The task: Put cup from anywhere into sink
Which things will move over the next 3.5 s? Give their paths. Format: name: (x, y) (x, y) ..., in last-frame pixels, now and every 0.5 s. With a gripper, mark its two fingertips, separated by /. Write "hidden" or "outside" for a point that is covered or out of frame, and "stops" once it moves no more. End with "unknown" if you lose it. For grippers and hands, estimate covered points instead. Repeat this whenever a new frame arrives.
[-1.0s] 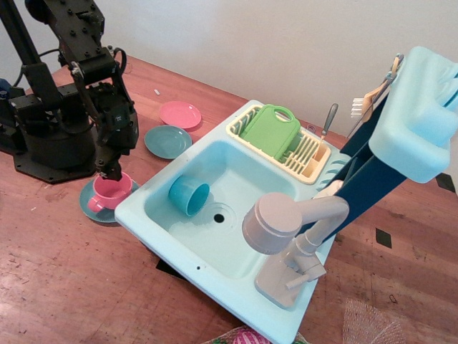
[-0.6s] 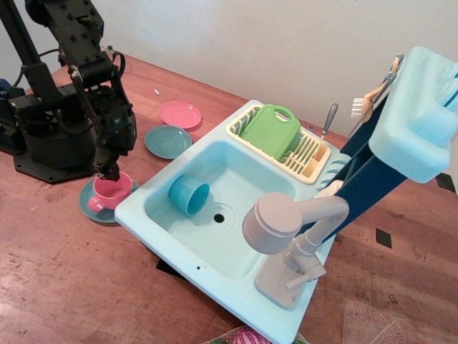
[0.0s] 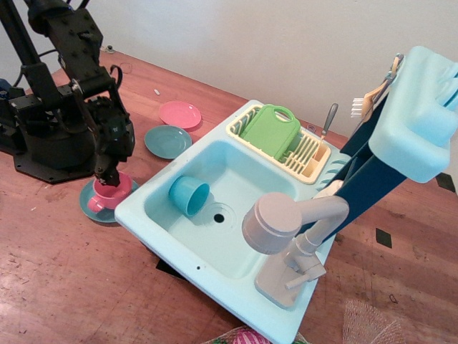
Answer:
pink cup: (111, 191) (115, 195) (122, 199) (138, 160) (201, 153) (212, 183) (223, 214) (225, 211)
black robot gripper: (110, 186)/(114, 180) (119, 199)/(124, 191) (121, 197)/(133, 186) (138, 155)/(147, 147) (205, 146)/(212, 137) (219, 149)/(226, 140) (233, 151)/(240, 143) (221, 111)/(229, 105)

